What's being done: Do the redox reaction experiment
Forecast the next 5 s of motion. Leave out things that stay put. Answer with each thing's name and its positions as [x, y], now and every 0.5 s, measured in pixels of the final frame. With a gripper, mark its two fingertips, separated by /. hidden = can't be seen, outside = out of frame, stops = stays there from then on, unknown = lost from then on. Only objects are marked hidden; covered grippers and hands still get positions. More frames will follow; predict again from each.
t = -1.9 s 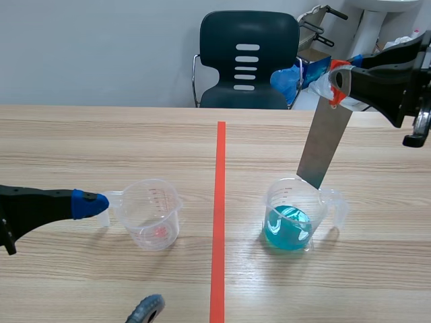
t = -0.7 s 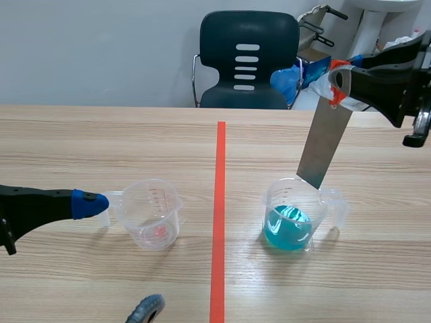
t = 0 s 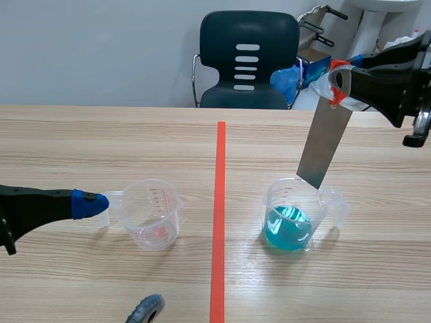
metal plate with red tab: [326, 136] [326, 136] [327, 136] [327, 133] [332, 117] [341, 106] [343, 113] [342, 126] [334, 138] [323, 148] [313, 156]
robot's right gripper: [339, 71]/[339, 71] [339, 71]/[339, 71] [339, 71]/[339, 71] [346, 64]/[346, 63] [355, 41]/[356, 40] [379, 12]/[380, 11] [377, 21]/[377, 20] [373, 38]/[373, 37] [361, 56]/[361, 55] [337, 73]/[337, 72] [320, 85]/[320, 85]

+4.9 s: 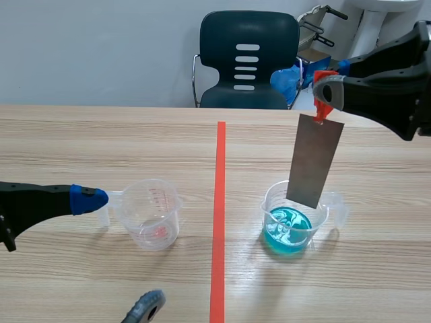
metal plate with red tab: [315, 153] [305, 165] [297, 182] [297, 198] [297, 206] stops
robot's right gripper: [322, 83]/[323, 82] [307, 101]/[307, 100] [298, 114]/[298, 113] [303, 144]/[303, 143] [297, 160]/[297, 159] stops

